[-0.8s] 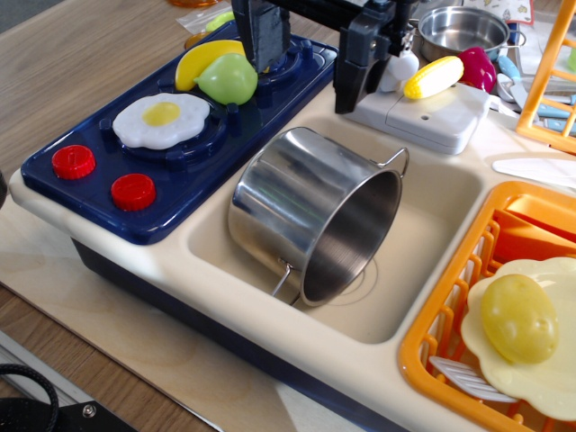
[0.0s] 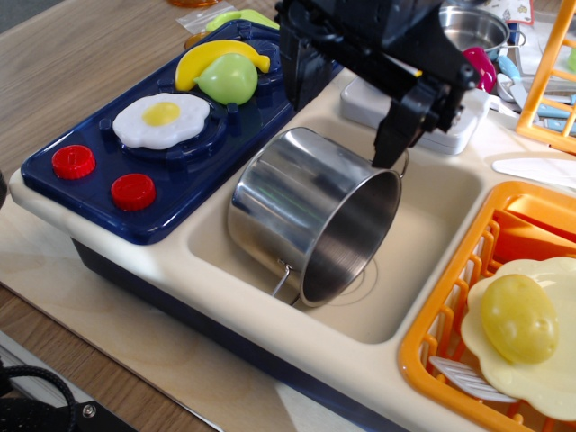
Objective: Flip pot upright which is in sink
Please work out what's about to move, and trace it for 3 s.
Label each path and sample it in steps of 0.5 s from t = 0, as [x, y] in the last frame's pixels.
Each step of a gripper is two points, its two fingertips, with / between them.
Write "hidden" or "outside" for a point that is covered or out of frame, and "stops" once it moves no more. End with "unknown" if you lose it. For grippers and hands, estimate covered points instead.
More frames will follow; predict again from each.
stainless steel pot: [315, 216] [315, 216] [317, 211] [331, 202] [335, 206] [343, 216] [369, 225]
black robot gripper: [299, 108]/[382, 166] [318, 147]/[394, 215] [303, 161]/[363, 230] [307, 195]/[328, 221] [288, 186]/[300, 198] [273, 167]/[286, 180] [297, 167]/[312, 182]

